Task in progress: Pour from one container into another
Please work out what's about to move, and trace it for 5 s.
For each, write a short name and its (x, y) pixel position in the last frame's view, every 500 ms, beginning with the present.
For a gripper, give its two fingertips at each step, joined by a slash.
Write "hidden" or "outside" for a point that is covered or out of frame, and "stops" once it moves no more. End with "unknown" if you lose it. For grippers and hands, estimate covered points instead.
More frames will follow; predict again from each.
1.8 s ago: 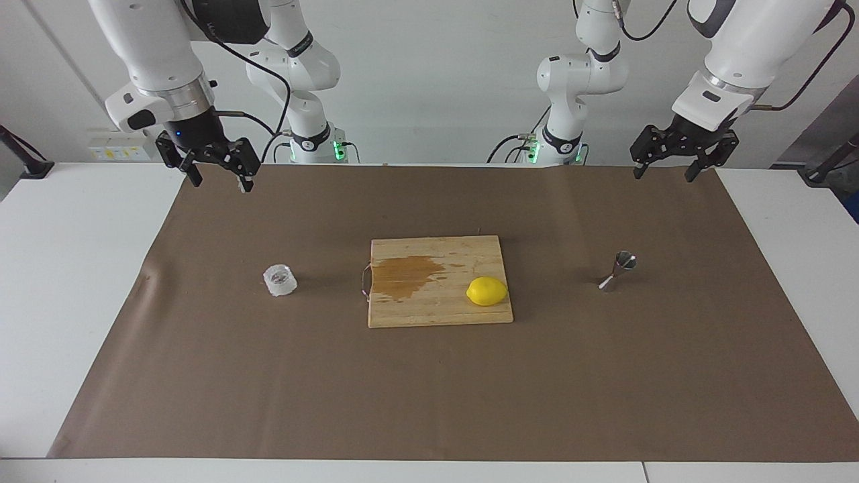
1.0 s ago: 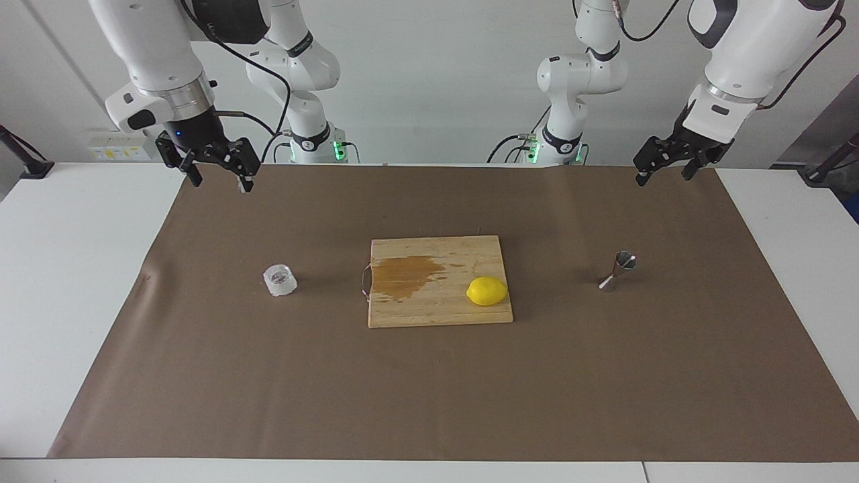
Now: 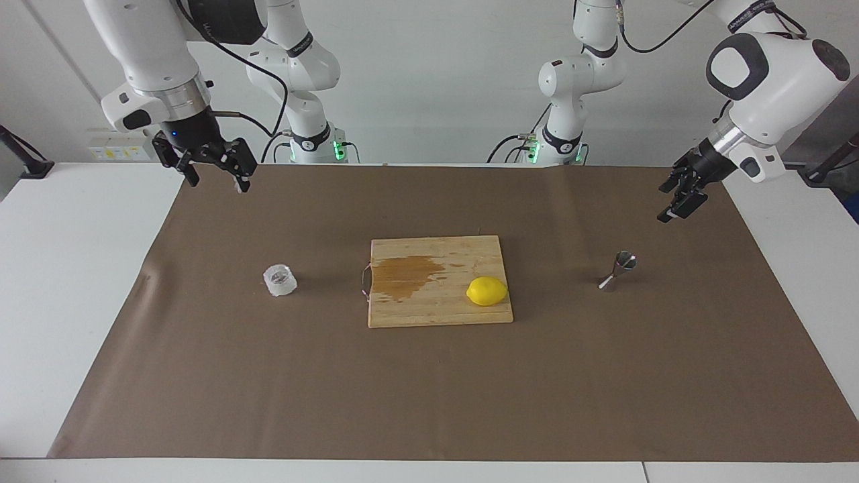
robot's left gripper: (664, 219)/(664, 191) (685, 230)/(660, 202) (676, 253)/(641, 229) (652, 259)/(619, 237) (652, 262)/(617, 242) (645, 265)/(608, 246) (645, 266)/(609, 248) (647, 267)/(610, 249) (640, 269)/(606, 253) stops

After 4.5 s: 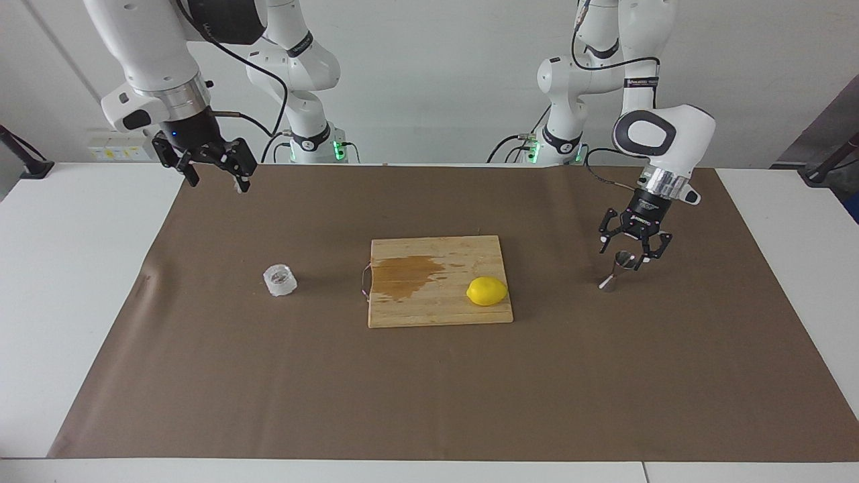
metal jigger: (617, 271) (617, 271) (617, 271) (617, 271) (617, 271) (615, 273) (560, 260) (482, 231) (429, 228) (410, 235) (400, 246)
robot's left gripper: (638, 270)/(606, 255) (637, 270)/(608, 257) (640, 271)/(611, 258) (641, 272)/(613, 260) (637, 272)/(616, 263) (638, 275)/(617, 265) (589, 258)/(568, 244) (499, 230)/(482, 215) (432, 231)/(420, 216) (418, 240)/(407, 225) (404, 250)/(396, 235)

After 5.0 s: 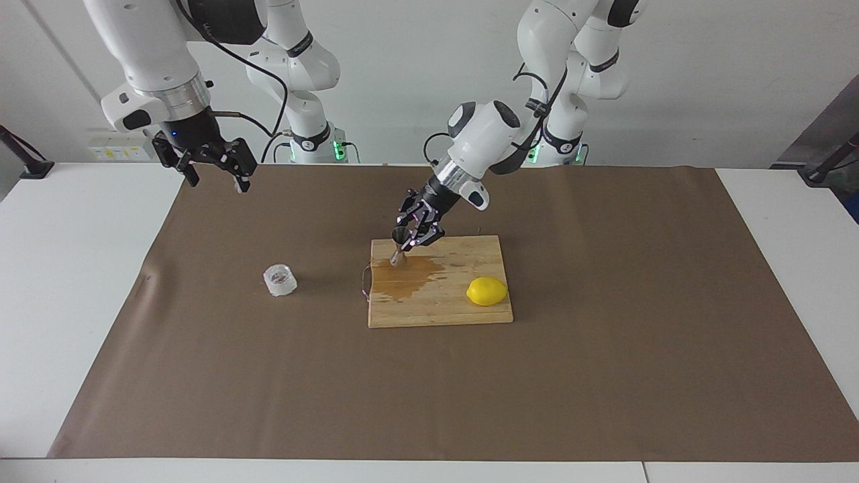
robot's left gripper: (405, 250)/(396, 235) (404, 254)/(396, 239) (405, 257)/(396, 239) (408, 258)/(395, 229) (442, 256)/(432, 224) (511, 274)/(500, 243) (571, 272)/(573, 244) (624, 264)/(639, 240) (636, 254)/(669, 240) (635, 227)/(679, 221) (626, 216)/(670, 211)
robot's right gripper: (197, 182)/(245, 188) (197, 182)/(245, 188) (197, 182)/(245, 188) (197, 182)/(245, 188) (197, 182)/(245, 188) (197, 182)/(245, 188) (197, 182)/(245, 188) (197, 182)/(245, 188) (201, 180)/(248, 185) (215, 196)/(261, 181) (236, 223)/(265, 195)

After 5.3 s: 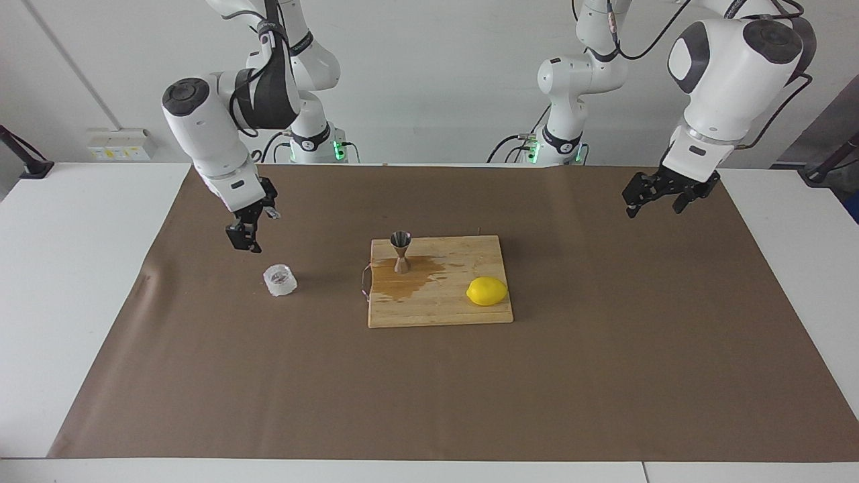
small clear glass: (279, 279) (279, 279) (279, 279) (279, 279) (280, 278) (291, 274) (322, 267) (350, 257) (371, 248) (375, 243) (377, 239)
robot's left gripper: (635, 213)/(678, 208) (643, 187)/(689, 185) (635, 185)/(680, 184) stops
robot's right gripper: (258, 251)/(274, 219) (268, 282)/(273, 252) (270, 289)/(272, 260) (278, 293)/(280, 265) (282, 296)/(286, 270) (287, 292)/(291, 276) (326, 283)/(332, 266) (345, 272)/(352, 255) (365, 265)/(370, 248) (372, 258)/(372, 242) (374, 255)/(373, 240)

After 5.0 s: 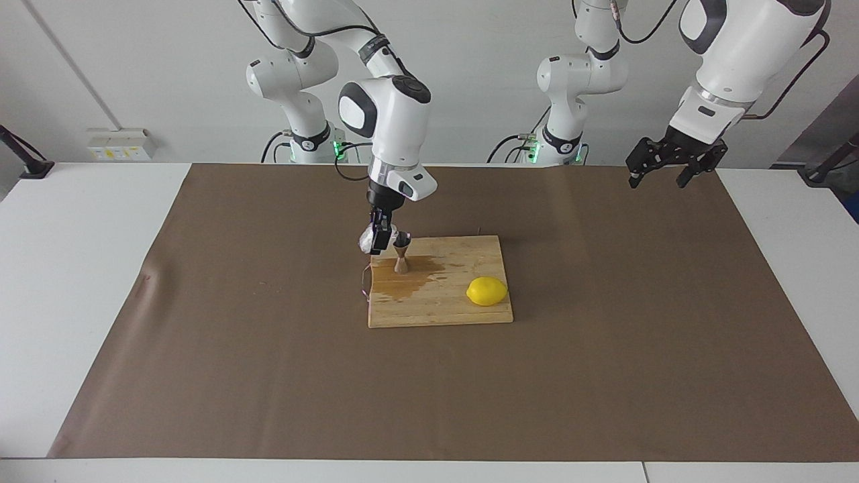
small clear glass: (377, 239) (372, 240) (372, 241) (373, 240) (374, 236) (367, 229) (367, 227) stops
robot's right gripper: (374, 255)/(373, 240) (370, 258)/(367, 243) (371, 259)/(366, 245) (373, 257)/(367, 244) (375, 253)/(368, 240) (365, 246)/(358, 232) (368, 243)/(361, 230) (373, 240)/(366, 227) (376, 239)/(368, 226) stops

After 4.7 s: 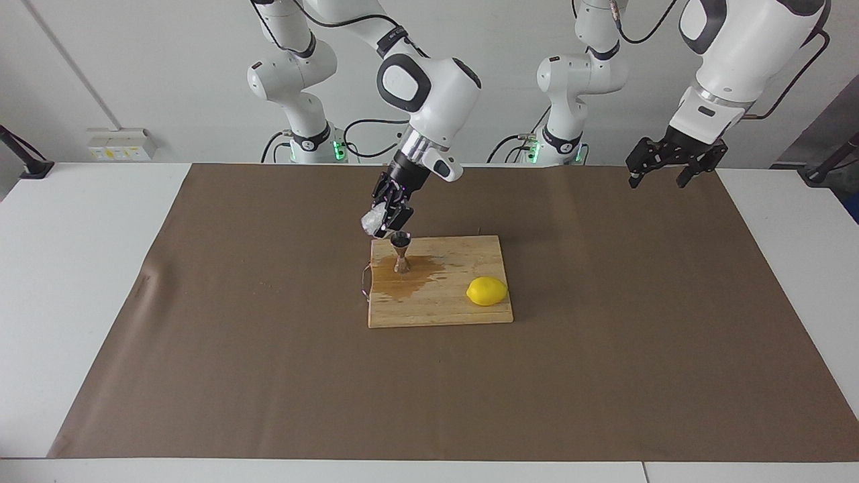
small clear glass: (377, 220) (371, 225) (334, 245) (298, 259) (276, 264) stops
robot's right gripper: (377, 237)/(372, 223) (369, 243)/(367, 228) (332, 263)/(335, 245) (291, 281)/(294, 263) (273, 279)/(276, 262) (272, 282)/(277, 256) (259, 267)/(275, 236) (238, 245)/(272, 218) (229, 236)/(273, 220) (220, 203)/(266, 202) (222, 181)/(272, 184)

